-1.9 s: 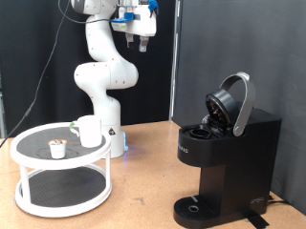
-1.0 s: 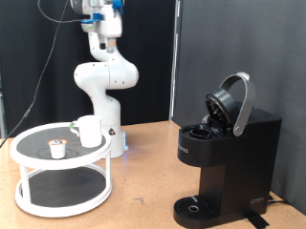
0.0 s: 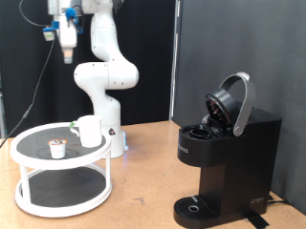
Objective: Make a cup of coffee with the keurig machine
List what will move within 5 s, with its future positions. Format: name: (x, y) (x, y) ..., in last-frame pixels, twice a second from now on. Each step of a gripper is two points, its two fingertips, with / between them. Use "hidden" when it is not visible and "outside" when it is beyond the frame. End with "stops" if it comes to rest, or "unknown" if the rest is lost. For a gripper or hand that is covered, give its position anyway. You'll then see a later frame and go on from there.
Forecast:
gripper: (66, 59)/(67, 63) (55, 64)/(56, 68) (57, 77)/(57, 82) (57, 101)/(56, 108) (58, 117)/(58, 125) (57, 125)/(58, 133) (58, 131)/(58, 139) (59, 138)/(60, 147) (60, 140)/(61, 147) stops

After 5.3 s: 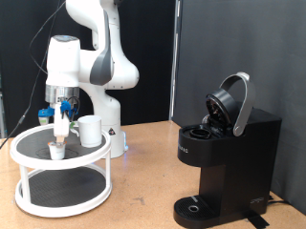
white coffee pod with orange rim: (57, 149) (57, 150) (57, 150) (57, 150) (57, 150) (58, 145) (58, 136) (73, 123) (96, 114) (116, 105) (152, 91)
gripper: (60, 141)/(60, 146) (60, 140)/(60, 147) (58, 140)/(59, 148) (57, 144)/(57, 151) (59, 145)/(58, 152) (60, 145)/(59, 150) (61, 134)/(60, 139) (67, 125)/(66, 130) (98, 110)/(98, 113) (118, 102)/(118, 105) (150, 88)/(152, 89)

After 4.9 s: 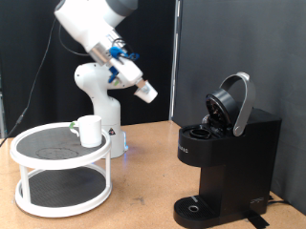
white coffee pod with orange rim: (146, 92) (173, 86) (186, 87) (192, 104) (196, 116) (196, 123) (197, 127) stops
gripper: (144, 90)/(146, 92) (171, 82)/(175, 84) (184, 84)/(189, 86) (189, 100)/(194, 103) (194, 111)/(199, 114) (194, 118)/(199, 123) (194, 123)/(199, 127) (195, 124)/(201, 130) (194, 125)/(203, 134) (197, 117)/(207, 125) (188, 101)/(199, 109)

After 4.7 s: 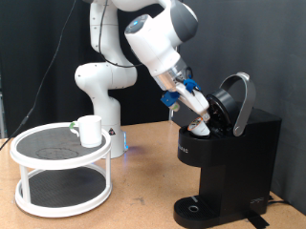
gripper: (195, 110)/(205, 118) (186, 101)/(197, 109) (189, 105)/(199, 114) (191, 110)/(200, 119) (192, 113)/(202, 122) (196, 108)/(206, 117) (197, 106)/(208, 115) (196, 108)/(207, 117) (194, 109)/(205, 118) (192, 114)/(201, 124) (194, 110)/(204, 118)

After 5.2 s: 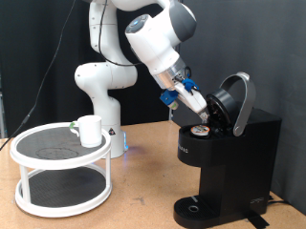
gripper: (193, 108)/(202, 116) (198, 96)/(206, 102) (196, 74)/(202, 76) (199, 67)/(206, 67) (221, 53)/(234, 53) (229, 53)/(243, 54) (245, 53)/(261, 53) (251, 52)/(269, 52) (248, 61)/(263, 62) (249, 70)/(251, 70) (246, 76)/(246, 76)

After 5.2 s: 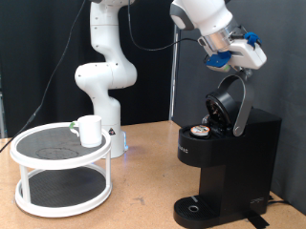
black Keurig lid with silver handle: (229, 104) (222, 107) (215, 111) (210, 120) (210, 124) stops
gripper: (246, 75)/(246, 75) (232, 73)/(232, 73) (206, 82)/(206, 82) (187, 100)/(187, 100) (179, 125)/(179, 125) (178, 129)/(178, 129) (175, 130)/(175, 130) (171, 128)/(171, 128) (161, 128)/(161, 128) (154, 117)/(154, 117) (148, 117)/(148, 117)

